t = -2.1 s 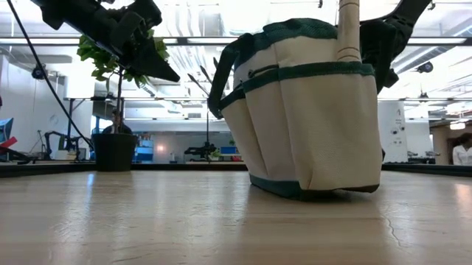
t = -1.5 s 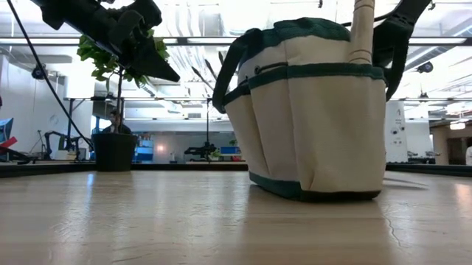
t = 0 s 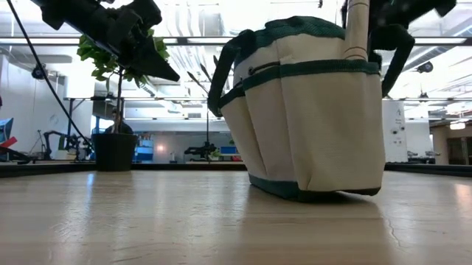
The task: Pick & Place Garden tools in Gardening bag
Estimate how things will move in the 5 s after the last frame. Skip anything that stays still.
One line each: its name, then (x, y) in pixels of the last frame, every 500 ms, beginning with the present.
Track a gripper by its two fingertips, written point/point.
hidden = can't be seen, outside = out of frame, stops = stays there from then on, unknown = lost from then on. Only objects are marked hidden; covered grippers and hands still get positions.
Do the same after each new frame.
wooden-handled garden trowel: hidden (356, 20) (370, 6) (377, 4) (372, 9) (365, 15) (360, 16) (356, 21) (353, 27) (350, 33) (345, 56)
robot's left gripper: (177, 78)/(177, 78) (185, 67)/(185, 67) (189, 59)/(189, 59) (191, 54)/(191, 54) stops
robot's right gripper: (320, 65)/(321, 68) outside outside outside outside outside outside outside outside outside (332, 26)/(331, 30)

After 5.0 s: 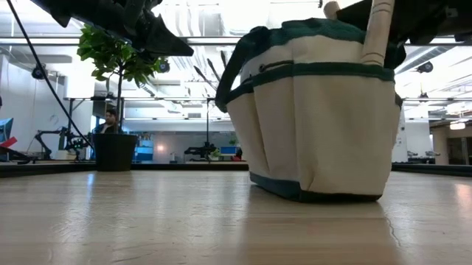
robot's left gripper: (192, 53)/(192, 53) (192, 53)/(192, 53) (193, 51)/(193, 50) (193, 50)/(193, 50) (194, 49)/(194, 48) (194, 48)/(194, 48) (195, 40)/(195, 40) (191, 25)/(191, 25) (152, 54)/(152, 54) (144, 106)/(144, 106) (132, 126)/(132, 126)
robot's right gripper: (332, 26)/(331, 30) (328, 27)/(326, 31) (329, 32)/(328, 35) (331, 52)/(329, 56) (333, 56)/(328, 64) (334, 27)/(327, 48) outside/(339, 1) (349, 1)/(349, 1) (378, 32)/(378, 32) (375, 71)/(374, 71) (374, 75)/(374, 75)

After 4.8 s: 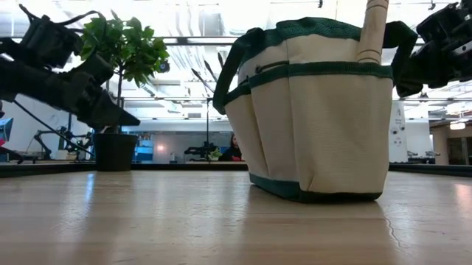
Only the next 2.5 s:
robot's left gripper: (138, 122)/(138, 122) (129, 111)/(129, 111) (128, 86)/(128, 86) stops
robot's right gripper: (374, 77)/(374, 77) (369, 68)/(369, 68) (362, 77)/(362, 77) stops

